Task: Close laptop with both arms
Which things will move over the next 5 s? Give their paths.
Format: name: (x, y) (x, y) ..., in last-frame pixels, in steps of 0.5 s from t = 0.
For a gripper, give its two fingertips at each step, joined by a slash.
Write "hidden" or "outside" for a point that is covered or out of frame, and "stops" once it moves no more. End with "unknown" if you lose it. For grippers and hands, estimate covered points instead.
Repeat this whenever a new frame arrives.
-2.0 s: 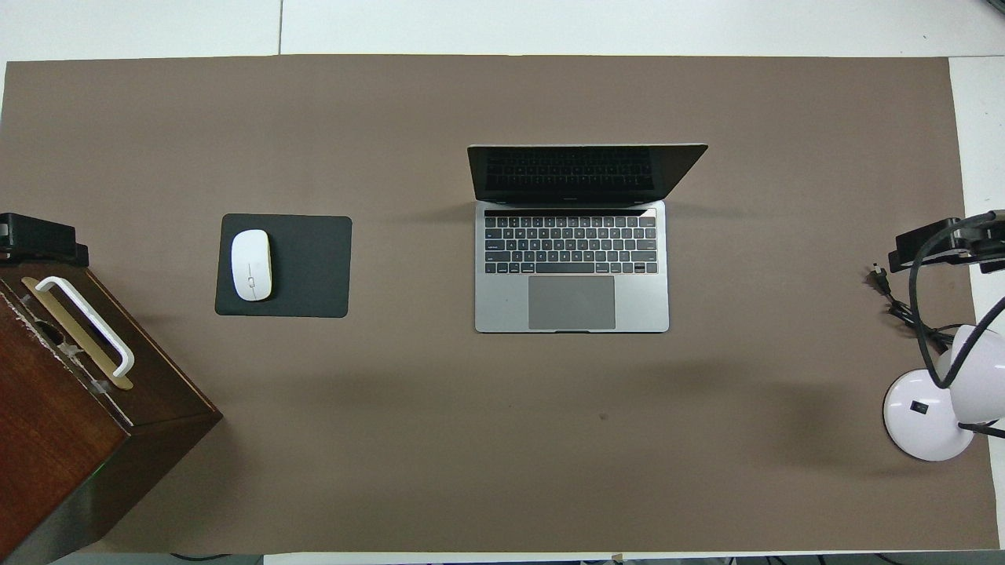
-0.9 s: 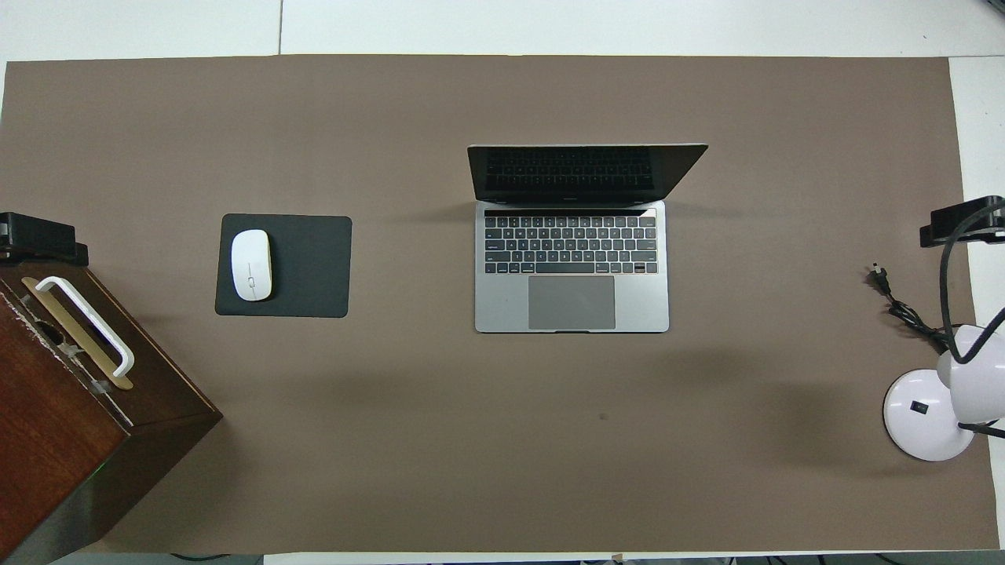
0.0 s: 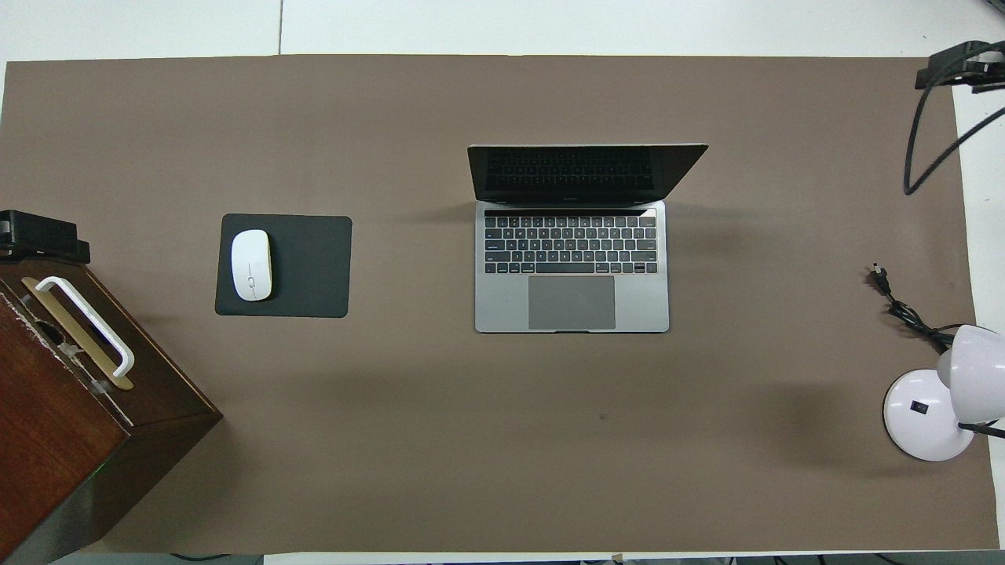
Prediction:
robot's left gripper: (76, 251)/outside (70, 251)/(1, 263) (36, 237)/(35, 237) (105, 238)/(104, 238) (247, 264)/(246, 264) (347, 286)/(347, 286) (432, 301)/(432, 300) (474, 300)/(474, 300) (483, 303)/(483, 302) (485, 307)/(484, 307) (489, 313)/(488, 313)
robot's right gripper: (978, 81)/(922, 78) (850, 63)/(849, 63) (750, 97)/(749, 97) (682, 127)/(681, 127) (656, 104)/(655, 104) (627, 89)/(626, 90) (601, 94)/(601, 94) (595, 88)/(595, 88) (597, 90)/(596, 90) (594, 113)/(593, 113) (592, 145)/(592, 145)

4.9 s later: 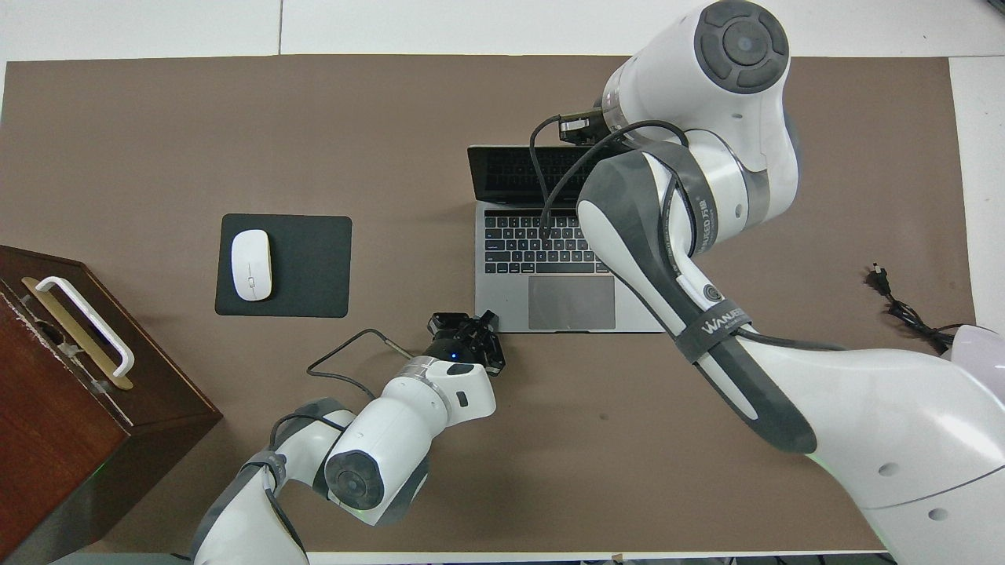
silver laptop: (578, 237) (575, 253) (574, 264) stops
robot's right gripper: (589, 137)/(589, 137) (598, 180)/(597, 180) (608, 215)/(608, 215) (604, 235)/(604, 234) (602, 246)/(601, 246) (598, 251)/(598, 251) (596, 252)/(595, 252) (601, 245)/(600, 245) (663, 209)/(663, 209) (861, 191)/(851, 190) (965, 203)/(891, 197)

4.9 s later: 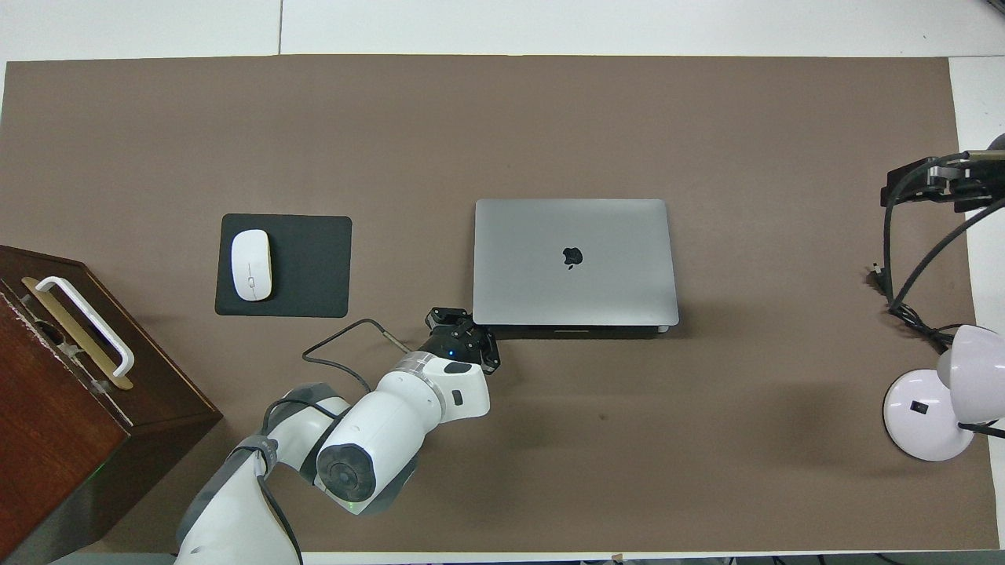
robot's left gripper: (485, 311)/(485, 310) (460, 314)/(460, 314) (424, 328)/(423, 327) (356, 321)/(347, 316) (281, 294)/(211, 274) (159, 264)/(77, 258) (93, 236)/(3, 236) (87, 235)/outside (74, 237)/outside (77, 234)/outside (75, 228)/outside
robot's right gripper: (955, 201)/(887, 197) (956, 229)/(873, 219) (936, 238)/(855, 229) (942, 237)/(860, 229) (941, 238)/(860, 229) (944, 238)/(862, 229) (946, 237)/(864, 230) (948, 234)/(867, 226) (952, 224)/(871, 215) (953, 217)/(872, 209) (957, 217)/(876, 208)

